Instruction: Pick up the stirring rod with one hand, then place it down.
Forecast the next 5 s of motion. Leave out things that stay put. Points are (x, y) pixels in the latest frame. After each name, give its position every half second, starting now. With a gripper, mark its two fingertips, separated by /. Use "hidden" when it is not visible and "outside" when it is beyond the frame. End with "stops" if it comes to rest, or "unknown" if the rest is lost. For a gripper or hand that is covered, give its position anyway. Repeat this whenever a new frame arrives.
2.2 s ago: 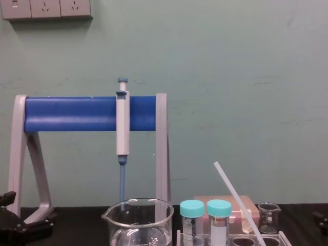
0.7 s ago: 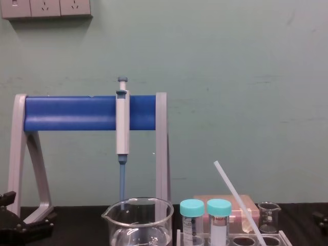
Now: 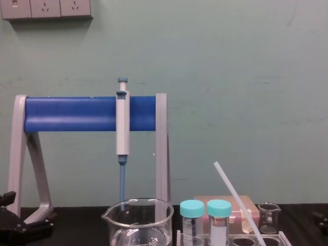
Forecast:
right gripper: (314, 216)/(327, 194) (301, 195)/(324, 172) (285, 168)/(320, 145) (254, 166)/(284, 145) (241, 171)/(267, 153) (229, 177)/(252, 161) (223, 184)/(243, 169) (219, 189)/(239, 175) (217, 189)/(237, 175) (218, 188)/(236, 175) (219, 186)/(234, 176)

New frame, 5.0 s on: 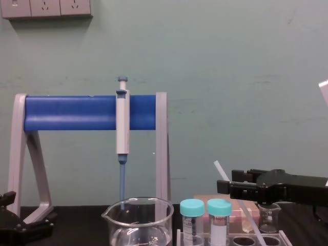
translucent white stirring rod: (248, 217) (251, 216) (253, 216) (253, 203) (253, 183) (256, 147) (266, 144) (277, 141) (288, 138) stops
right gripper: (219, 186)/(234, 176) (225, 183)/(232, 179) (228, 182)/(232, 180) (228, 168)/(233, 166) (230, 145)/(234, 142) (235, 106)/(239, 104) (248, 103)/(253, 101) (261, 100)/(266, 98) (273, 97)/(279, 95) stops

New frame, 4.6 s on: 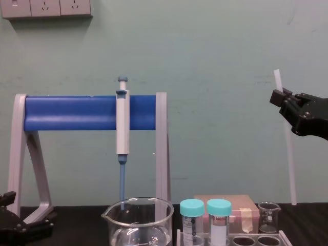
translucent white stirring rod: (288, 137) (288, 137) (288, 136) (288, 136) (288, 136) (288, 136) (288, 136) (280, 138) (270, 144) (262, 151) (260, 158)
right gripper: (272, 96)/(279, 94) (272, 96)/(279, 93) (272, 96)/(279, 93) (272, 96)/(279, 93) (272, 96)/(279, 93) (272, 96)/(279, 93) (272, 96)/(279, 93) (265, 98)/(271, 95) (255, 103)/(261, 100) (247, 109)/(253, 106) (244, 115)/(251, 112)

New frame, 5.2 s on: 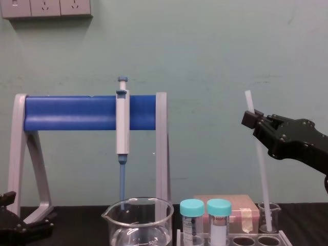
translucent white stirring rod: (261, 160) (265, 170) (262, 180) (263, 196) (263, 210) (263, 212) (263, 215) (252, 216) (248, 217) stops
right gripper: (244, 118)/(251, 114) (249, 128)/(256, 125) (246, 137)/(252, 134) (246, 154)/(252, 151) (245, 169)/(251, 165) (244, 171)/(250, 168) (243, 174)/(249, 170) (236, 176)/(253, 168) (233, 178)/(256, 166) (245, 161)/(274, 148) (266, 150)/(300, 138)

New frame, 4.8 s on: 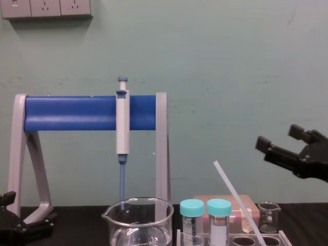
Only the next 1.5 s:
right gripper: (258, 142)/(292, 130) (278, 161)/(312, 149) (294, 176)/(327, 164) (294, 175)/(327, 163)

